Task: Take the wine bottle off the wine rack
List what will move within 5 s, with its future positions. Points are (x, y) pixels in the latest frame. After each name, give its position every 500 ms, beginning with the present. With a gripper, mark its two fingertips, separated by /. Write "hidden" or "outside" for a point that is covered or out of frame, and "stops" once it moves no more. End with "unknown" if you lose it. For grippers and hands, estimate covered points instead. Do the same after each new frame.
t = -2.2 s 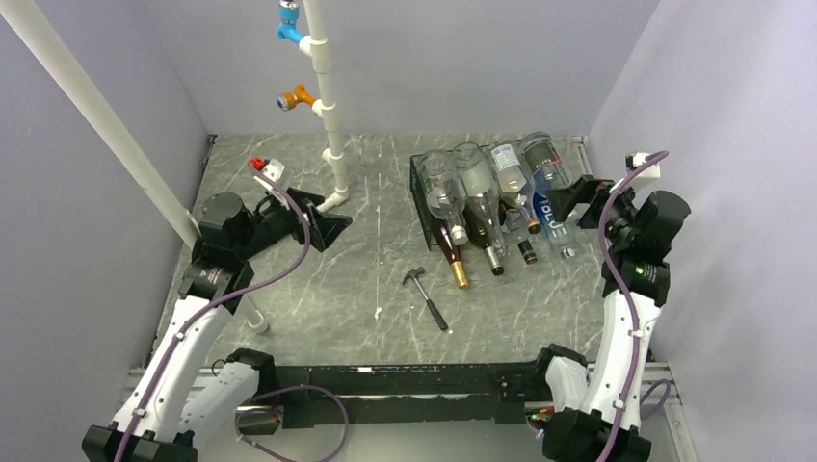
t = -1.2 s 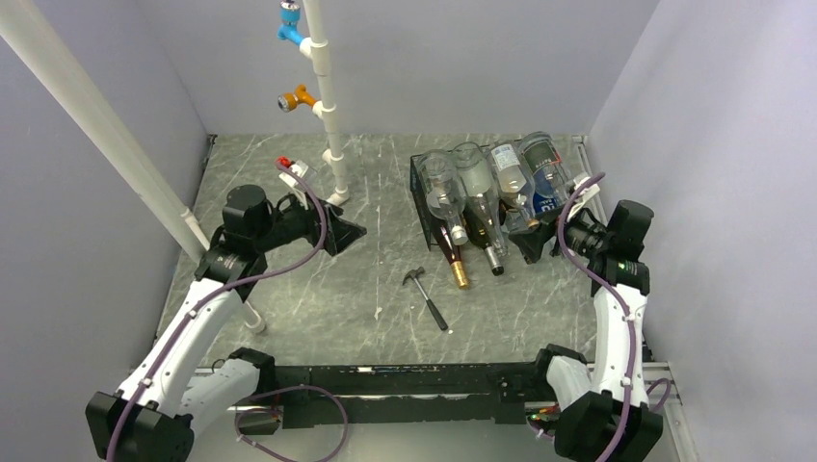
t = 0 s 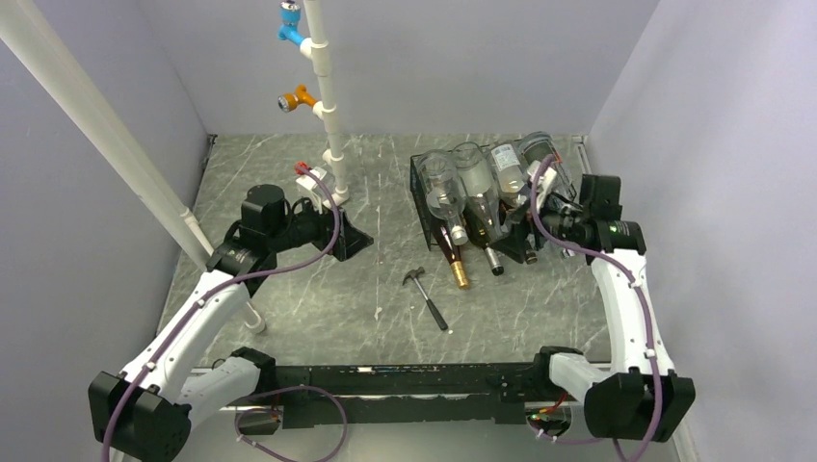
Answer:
robot's right gripper: (490, 243)/(509, 216) (466, 231)/(486, 209) (449, 220)/(476, 214) (444, 215)/(464, 216) (438, 222)/(455, 224) (438, 223)/(450, 226) (443, 222)/(450, 225) (445, 219)/(451, 224) (448, 211)/(452, 218) (449, 203)/(453, 210) (449, 200)/(452, 208)

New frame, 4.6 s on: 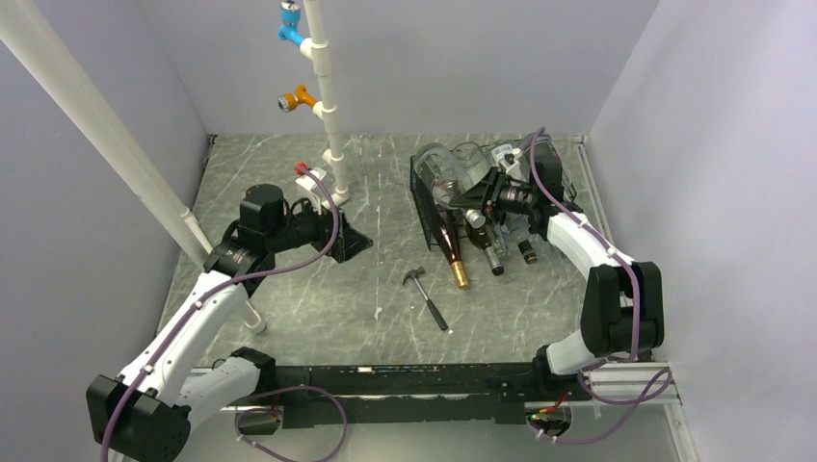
round clear bottle with silver cap: (446, 180) (442, 176) (436, 173) (420, 185) (405, 208) (395, 238) (394, 262) (395, 277) (396, 284) stops
robot's left gripper: (349, 224)/(372, 241) (349, 224)/(372, 241) (349, 224)/(372, 241) (348, 222)/(371, 238) (361, 235)/(376, 245) (367, 267)/(376, 269) (371, 284)/(380, 286) (372, 300)/(381, 301) (368, 301)/(380, 304) (365, 302)/(380, 308) (357, 295)/(375, 301)
robot's right gripper: (450, 202)/(453, 210) (449, 198)/(451, 206) (444, 194)/(446, 202) (428, 205)/(430, 213) (416, 225)/(419, 231) (408, 259)/(414, 262) (411, 283)/(419, 282) (417, 296)/(424, 291) (422, 297)/(429, 289) (427, 298)/(431, 286) (432, 290)/(432, 277)

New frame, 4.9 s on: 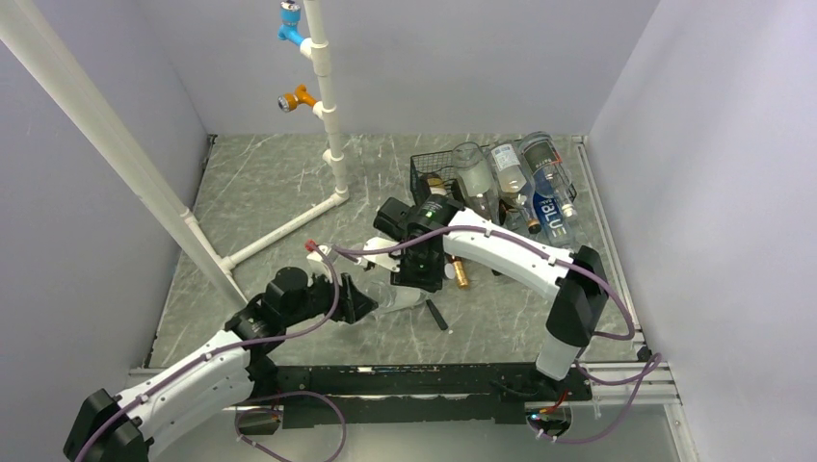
round clear bottle with silver cap: (397, 288) (395, 295) (392, 302) (388, 308) (385, 312) (381, 316) stops
robot's left gripper: (358, 296)/(376, 303) (354, 292)/(373, 292) (362, 292)/(378, 287) (352, 300)/(370, 293) (350, 302)/(368, 294) (347, 301)/(366, 294) (340, 287)/(360, 282) (330, 285)/(354, 282) (329, 270)/(356, 269) (340, 251)/(368, 265) (359, 246)/(379, 278)
robot's right gripper: (431, 290)/(432, 277) (437, 289)/(433, 276) (432, 286)/(426, 274) (422, 287)/(414, 276) (416, 290)/(405, 277) (403, 296)/(378, 267) (384, 307)/(358, 271) (379, 314)/(353, 272) (390, 277)/(374, 229) (446, 250)/(450, 210) (464, 260)/(468, 230)

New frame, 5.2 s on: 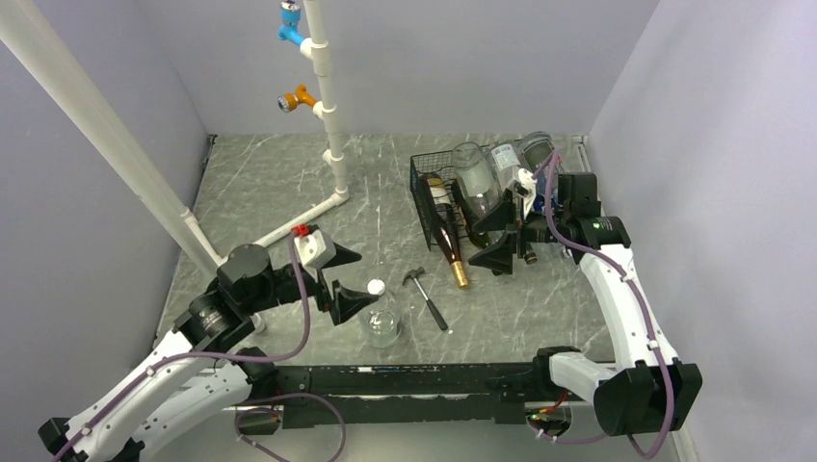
round clear bottle with silver cap: (379, 317) (379, 317) (379, 317) (380, 307) (382, 296) (382, 253) (383, 203) (381, 179) (379, 168) stops
robot's left gripper: (362, 256)/(378, 294) (374, 272)/(386, 313) (385, 280)/(393, 307) (390, 283)/(394, 297) (388, 256)/(396, 268) (373, 206)/(384, 215) (381, 162)/(393, 169) (380, 135)/(392, 139) (379, 126)/(391, 129) (365, 105)/(396, 112) (375, 103)/(410, 114)

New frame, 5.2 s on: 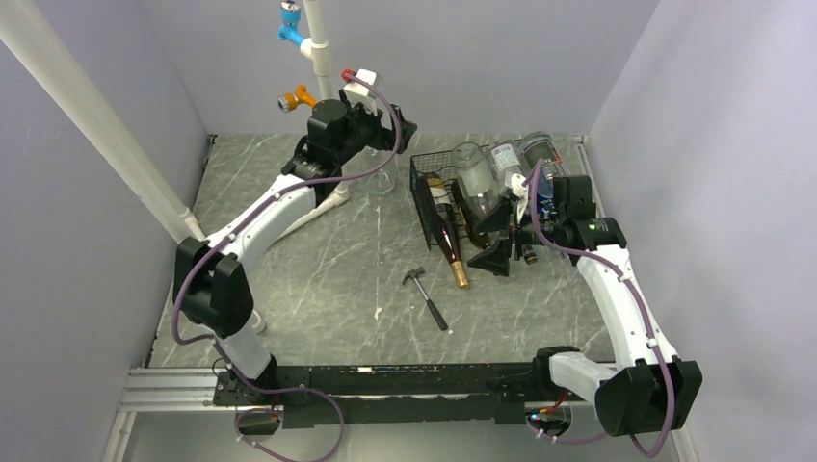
robot's left gripper: (384, 113)/(416, 126) (377, 141)/(407, 155) (370, 173)/(397, 192) stops
robot's right gripper: (468, 261)/(473, 229) (474, 256)/(483, 225) (484, 234)/(501, 205) (496, 220)/(519, 200) (500, 215)/(523, 202) (493, 217)/(518, 202) (480, 225)/(507, 210) (478, 225)/(500, 217) (478, 223)/(497, 218) (476, 226)/(494, 221) (475, 227)/(493, 222)

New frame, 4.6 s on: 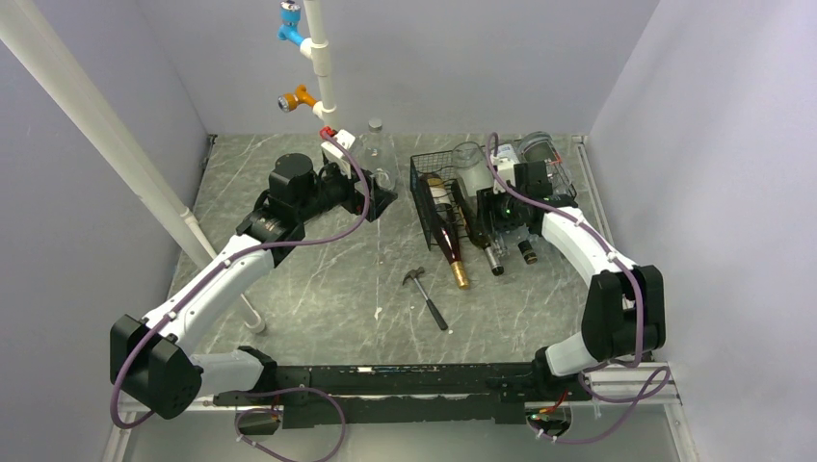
tall clear wine bottle: (480, 189) (480, 189) (480, 190) (483, 194) (483, 194) (484, 191) (486, 188) (488, 179) (487, 175) (476, 177) (453, 182)
robot's left gripper: (368, 174)/(396, 194) (368, 174)/(396, 194) (368, 174)/(396, 194) (368, 174)/(396, 194) (368, 173)/(396, 193) (368, 173)/(396, 194) (368, 173)/(396, 194) (369, 174)/(397, 195) (371, 174)/(398, 197) (375, 178)/(400, 204) (374, 184)/(395, 218)
robot's right gripper: (475, 227)/(493, 222) (474, 228)/(493, 224) (476, 229)/(491, 226) (477, 233)/(492, 231) (479, 228)/(491, 230) (485, 219)/(493, 224) (490, 209)/(496, 216) (494, 201)/(499, 209) (494, 199)/(498, 207) (484, 201)/(488, 209) (465, 205)/(469, 211)

